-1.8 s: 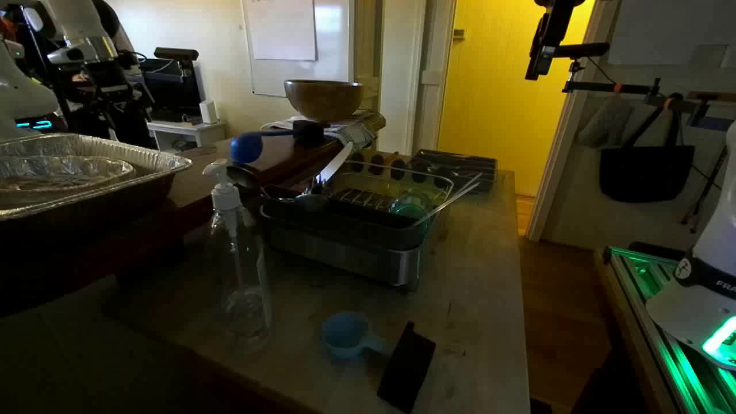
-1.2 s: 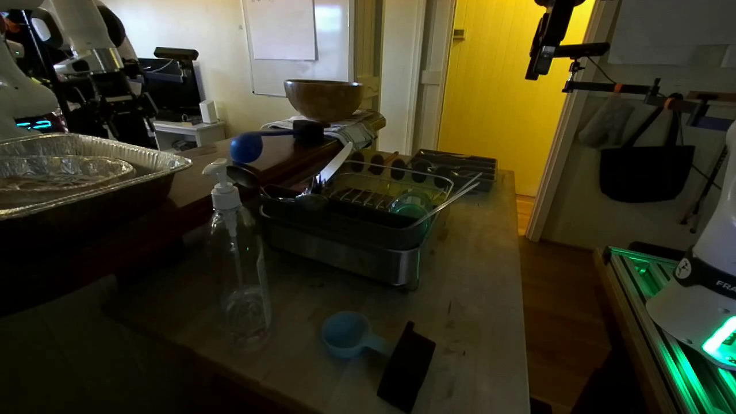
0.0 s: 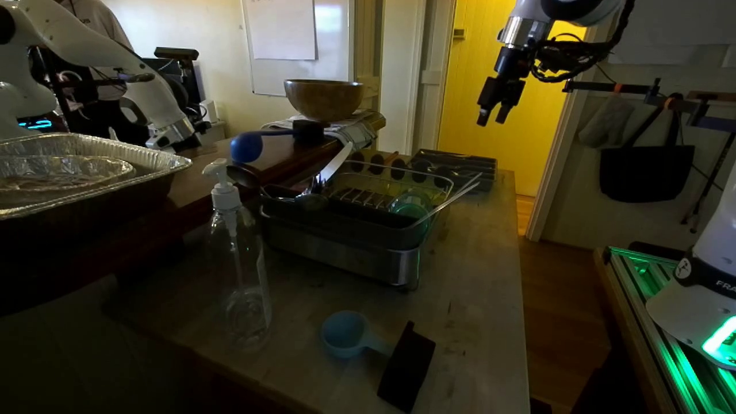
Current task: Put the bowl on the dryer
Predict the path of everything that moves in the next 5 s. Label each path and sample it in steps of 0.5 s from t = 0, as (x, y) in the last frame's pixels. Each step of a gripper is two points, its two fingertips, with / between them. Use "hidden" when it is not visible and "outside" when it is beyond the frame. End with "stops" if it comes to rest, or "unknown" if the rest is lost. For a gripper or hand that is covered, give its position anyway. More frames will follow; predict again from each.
gripper: (499, 123)/(482, 126) (504, 136)/(485, 139) (503, 136)/(484, 139) (497, 136)/(476, 138) (494, 144)/(472, 145) (493, 147)/(470, 149) (490, 158)/(467, 158) (480, 171)/(457, 169) (465, 182)/(441, 177) (455, 188)/(433, 182) (443, 186)/(433, 184)

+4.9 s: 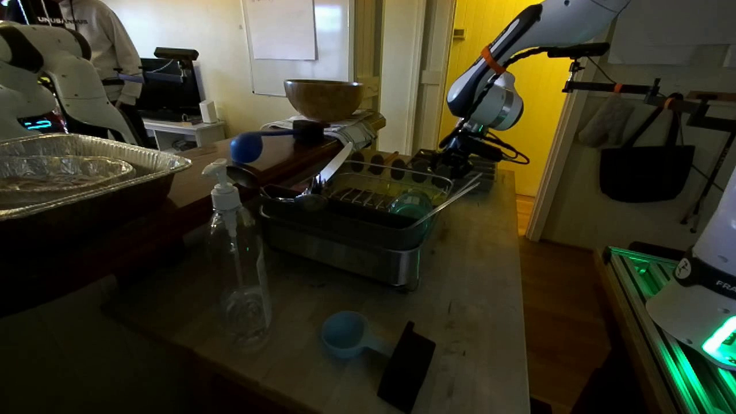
light green shallow bowl: (394, 187) (395, 185) (397, 181) (403, 161) (406, 140) (403, 124) (384, 111) (368, 108) (358, 108) (358, 105) (357, 89)
gripper: (445, 187)/(433, 184) (437, 184)/(437, 184) (438, 183)/(437, 182) (436, 167)/(436, 167) (434, 139)/(433, 138) (429, 121)/(428, 120) (407, 101)/(407, 101) (385, 95)/(385, 95) (377, 90)/(377, 90) (378, 90)/(378, 90) (373, 62)/(373, 62)

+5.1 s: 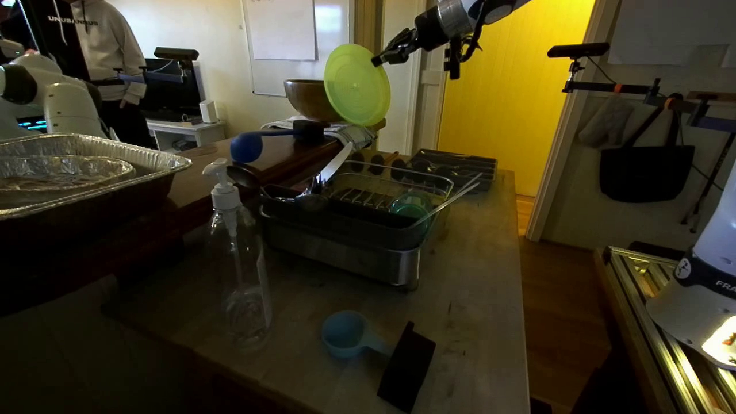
light green shallow bowl: (357, 85) (362, 106) (363, 117) (361, 107) (361, 105) (361, 116) (359, 127) (359, 129) (363, 141) stops
gripper: (373, 62)/(373, 63) (375, 81)/(375, 81) (373, 92)/(373, 93) (371, 77)/(371, 78) (370, 76)/(370, 77) (370, 84)/(370, 85) (366, 102)/(367, 103) (362, 94)/(362, 95) (364, 111)/(364, 112) (365, 114)/(365, 115) (359, 105)/(360, 106)

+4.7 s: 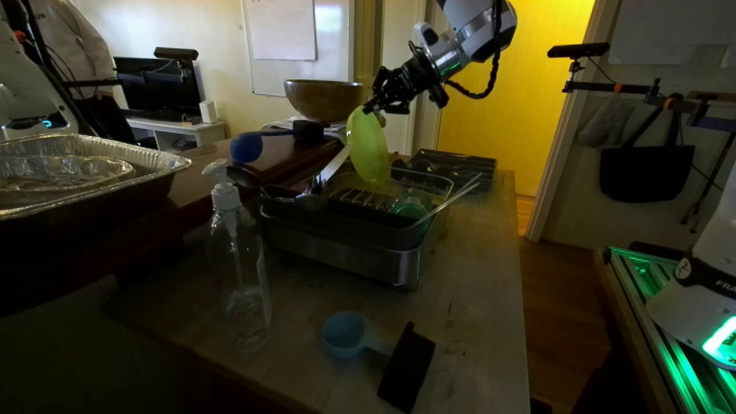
light green shallow bowl: (367, 144) (365, 146) (364, 148) (364, 150) (362, 153) (358, 156) (355, 159) (356, 161) (359, 164) (363, 169) (363, 169)
gripper: (363, 112)/(364, 113) (355, 103)/(356, 104) (356, 112)/(356, 113) (356, 117)/(357, 118) (354, 121)/(354, 122) (346, 115)/(346, 116) (345, 124)/(345, 125) (346, 129)/(347, 130) (351, 129)/(352, 130) (360, 134)/(361, 136) (360, 135)/(361, 136)

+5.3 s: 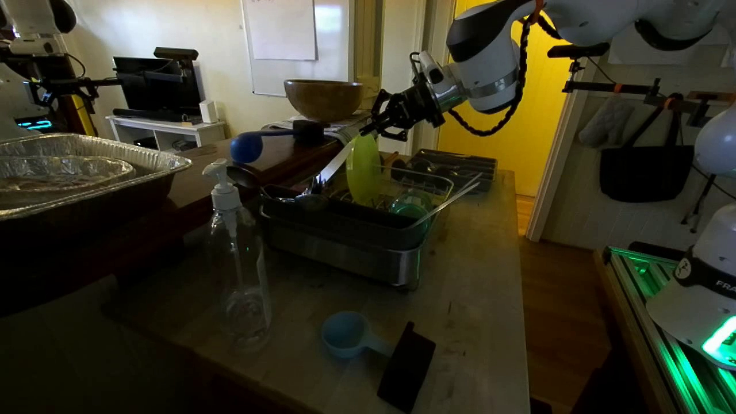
gripper: (360, 135)/(361, 136) (352, 117)/(360, 135) (352, 101)/(365, 137) (352, 79)/(363, 118) (357, 62)/(366, 100) (360, 54)/(367, 90) (363, 74)/(375, 104) (373, 84)/(389, 109) (375, 83)/(391, 108) (381, 92)/(394, 115) (389, 107)/(397, 126)

